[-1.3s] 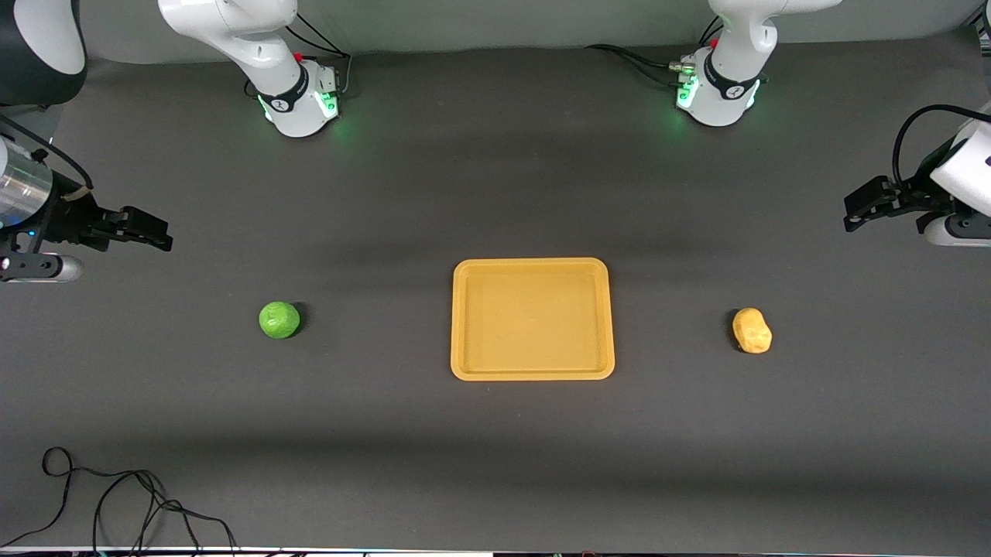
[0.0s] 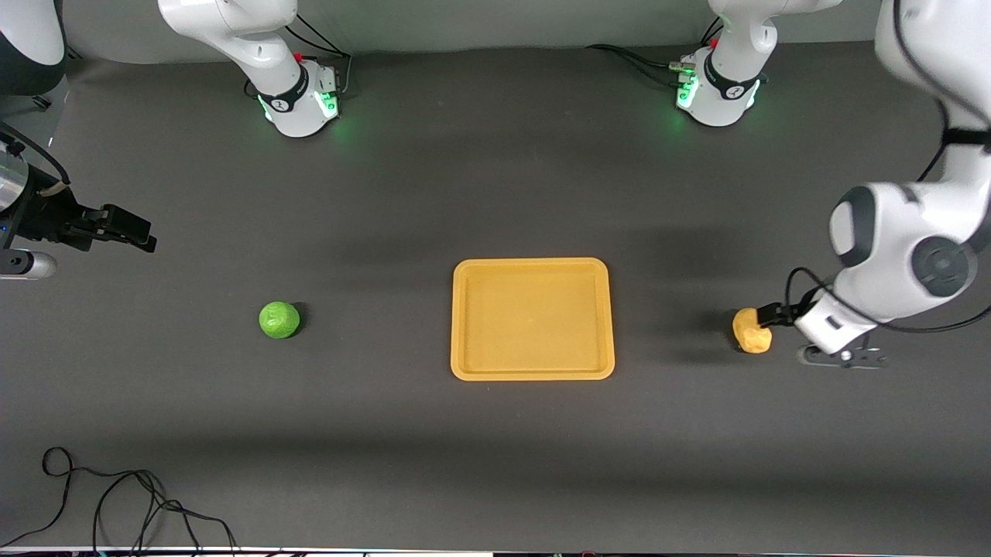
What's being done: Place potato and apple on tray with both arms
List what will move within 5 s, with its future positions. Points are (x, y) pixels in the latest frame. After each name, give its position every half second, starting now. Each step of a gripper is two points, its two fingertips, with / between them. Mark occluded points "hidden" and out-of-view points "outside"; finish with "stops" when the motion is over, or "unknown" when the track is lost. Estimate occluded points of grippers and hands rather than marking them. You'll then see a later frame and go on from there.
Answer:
green apple: (279, 320) (279, 320) (279, 320) (279, 320) (277, 320) (267, 320) (262, 319) (385, 320) (494, 320) (507, 321) (511, 322)
yellow potato: (751, 330) (751, 330) (746, 326) (669, 308) (602, 294) hidden hidden hidden (585, 311) stops
robot's left gripper: (764, 323)/(812, 326) (734, 327)/(776, 329) (741, 329)/(770, 331) (653, 301)/(685, 298) (580, 304)/(608, 302) (577, 308)/(605, 306) (572, 307)/(602, 305) (567, 309)/(608, 305) (645, 312)/(695, 306) (807, 264)/(869, 262) (840, 240)/(905, 238)
robot's right gripper: (93, 246)/(152, 247) (106, 252)/(164, 253) (168, 299)/(219, 299) (218, 314)/(261, 314) (253, 316)/(292, 316) (257, 325)/(287, 324) (240, 319)/(274, 318) (371, 315)/(405, 320) (475, 316)/(506, 323) (496, 315)/(525, 322) (486, 311)/(525, 321)

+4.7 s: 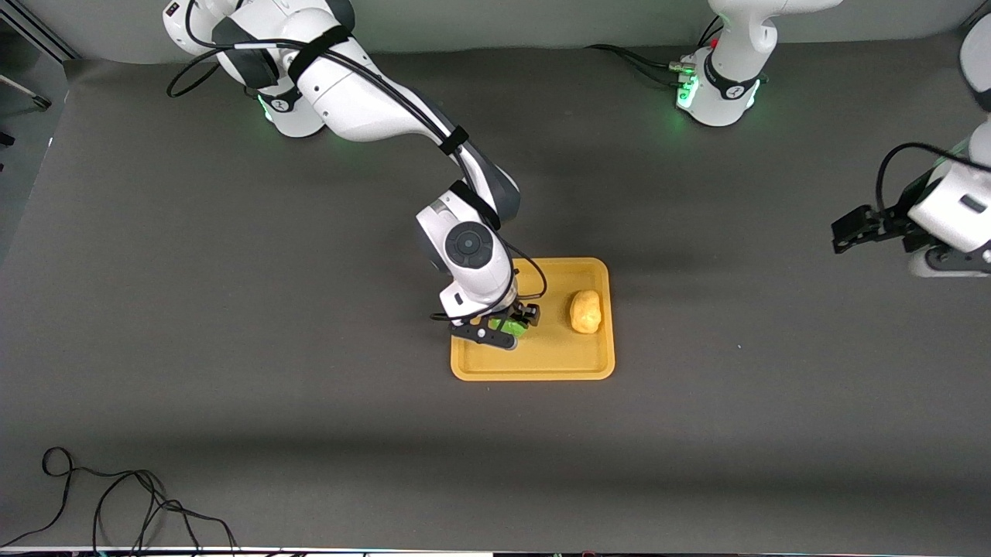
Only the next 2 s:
robot's right gripper: (494, 317)/(525, 324) (475, 311)/(516, 320) (349, 318)/(400, 324) (247, 298)/(298, 306) (148, 279)/(202, 283)

